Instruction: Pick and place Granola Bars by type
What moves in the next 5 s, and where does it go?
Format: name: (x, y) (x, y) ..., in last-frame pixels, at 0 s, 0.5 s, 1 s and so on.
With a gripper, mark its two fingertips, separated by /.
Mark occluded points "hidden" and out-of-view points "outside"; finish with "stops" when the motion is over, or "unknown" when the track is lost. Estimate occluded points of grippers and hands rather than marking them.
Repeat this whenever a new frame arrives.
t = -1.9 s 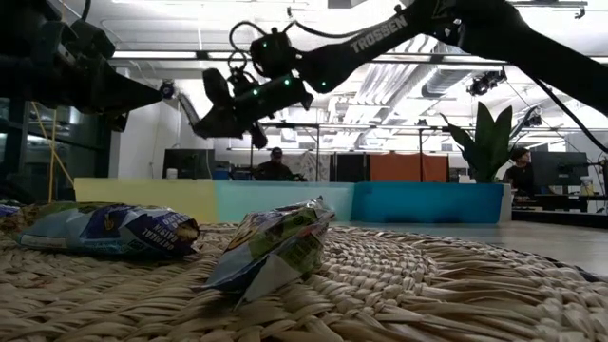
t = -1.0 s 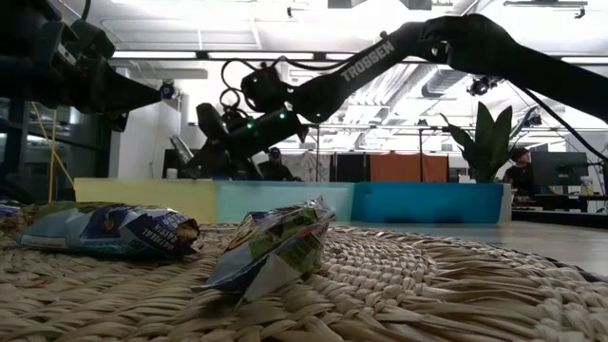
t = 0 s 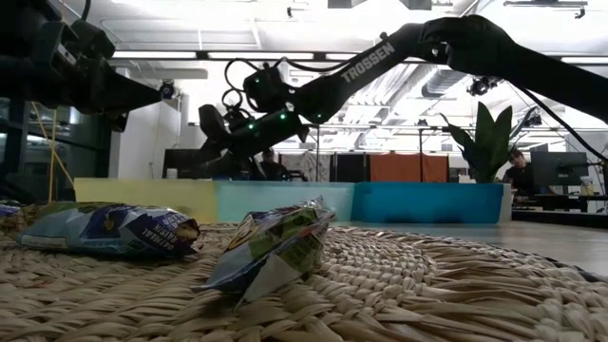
robot's right gripper: (189, 163)/(198, 171) (191, 98)/(198, 108) (233, 22)/(238, 35) (265, 3)/(270, 21) outside (314, 39)/(341, 62) (293, 120)/(324, 151) (310, 105)/(356, 158) (274, 136)/(323, 183) (286, 174)/(332, 213) (288, 176)/(325, 208)

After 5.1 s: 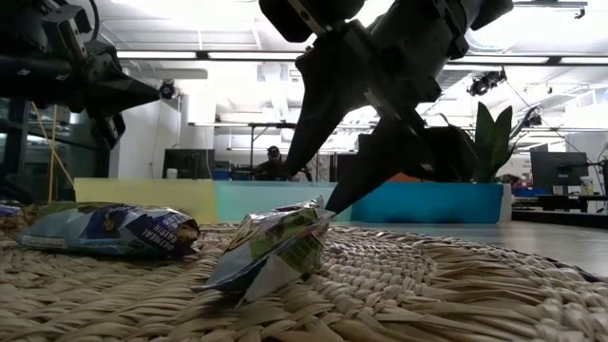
robot's right gripper: (288, 176)/(325, 208) (287, 196)/(324, 225) (278, 196)/(314, 224) (289, 204)/(312, 222) (297, 210)/(304, 216) (287, 202)/(287, 202) (242, 165)/(242, 165) (258, 142)/(258, 142) outside outside outside

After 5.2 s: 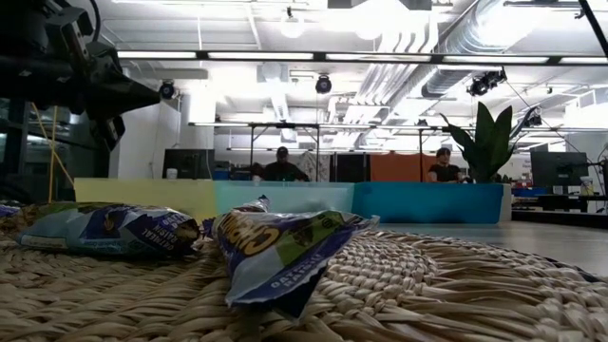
purple oatmeal raisin granola bar: (279, 250) (279, 250) (279, 250) (279, 250) (282, 247) (293, 233) (293, 230) (291, 230) (271, 134) (246, 34) (220, 11)
robot's left gripper: (157, 100)/(157, 100) (157, 106)/(157, 106) (161, 109)/(161, 109) (165, 126)/(165, 126) (166, 128)/(166, 128) (166, 129)/(166, 129) (166, 129)/(166, 129) (166, 129)/(166, 129) (166, 128)/(166, 128) (162, 73)/(162, 73) (165, 34)/(165, 34)
robot's right gripper: outside (235, 25)/(235, 25) (225, 43)/(249, 61) (222, 95)/(296, 132) (218, 182)/(300, 206) (189, 245)/(279, 260) (220, 251)/(273, 258) (235, 252)/(256, 255) (235, 170)/(245, 174) (226, 54)/(231, 58) (204, 19)/(208, 22)

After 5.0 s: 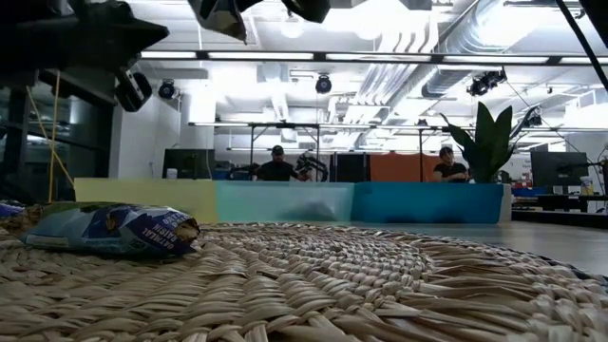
purple oatmeal raisin granola bar: (220, 11) (221, 4) (233, 4) (234, 5) (232, 5) (232, 5) (232, 5) (232, 5) (231, 7) (233, 13) (226, 64)
robot's left gripper: (165, 34)/(165, 34) (189, 13)/(189, 11) (217, 17)/outside (225, 20)/outside (236, 12)/outside outside outside outside outside (233, 0)/outside (231, 43)/(231, 38)
robot's right gripper: (204, 19)/(208, 22) (208, 5)/(211, 7) (218, 2)/(221, 4) (221, 4)/(223, 6) (219, 3)/(222, 5) (219, 3)/(222, 6) (220, 4)/(222, 6) (219, 3)/(223, 7) outside/(228, 12) (229, 11)/(255, 33) (262, 16)/(289, 36)

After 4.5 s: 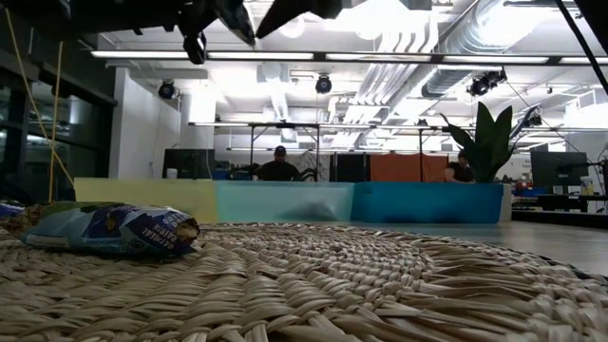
purple oatmeal raisin granola bar: (233, 13) (226, 64) (185, 122) (161, 156) (157, 171) (157, 174) hidden hidden hidden hidden hidden
robot's left gripper: (233, 0)/outside (231, 43)/(231, 38) (187, 108)/(191, 106) (161, 142)/(166, 144) (154, 161)/(160, 162) (156, 162)/(166, 163) (173, 147)/(192, 144) (197, 57)/(188, 32) (160, 14)/outside (149, 19)/outside (127, 44)/(98, 2)
robot's right gripper: (229, 11)/(255, 33) (262, 16)/(289, 36) (267, 18)/(294, 36) (268, 24)/(293, 40) (268, 24)/(293, 40) (267, 24)/(293, 40) (267, 24)/(293, 40) (269, 25)/(295, 40) outside outside/(172, 17) outside/(157, 38)

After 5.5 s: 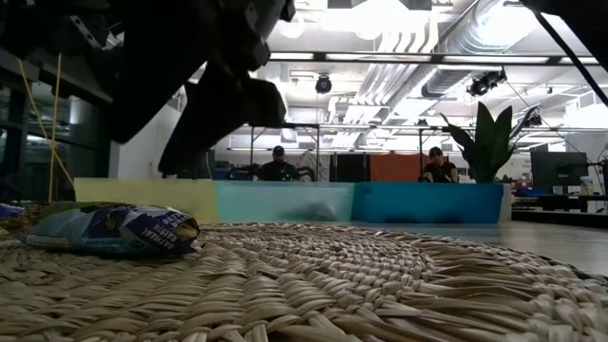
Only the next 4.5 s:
purple oatmeal raisin granola bar: (105, 229) (105, 229) (103, 230) (99, 233) (100, 231) (94, 229) (84, 216) (99, 163) (145, 75) (177, 2)
round woven placemat: (271, 285) (271, 285) (270, 285) (265, 286) (264, 286) (261, 286) stops
robot's left gripper: (134, 50)/(108, 11) (141, 58)/(118, 22) (144, 60)/(122, 26) (145, 61)/(123, 27) (146, 62)/(125, 29) (146, 63)/(125, 29) (146, 63)/(125, 29) (145, 62)/(125, 29) (147, 48)/(124, 14) (160, 10)/outside
robot's right gripper: (117, 138)/(161, 165) (77, 164)/(134, 188) (76, 217)/(139, 224) (41, 264)/(118, 253) (70, 271)/(113, 263) (71, 261)/(94, 258) (64, 243)/(79, 242) (67, 189)/(80, 190) (145, 93)/(152, 96) (174, 8)/(179, 10)

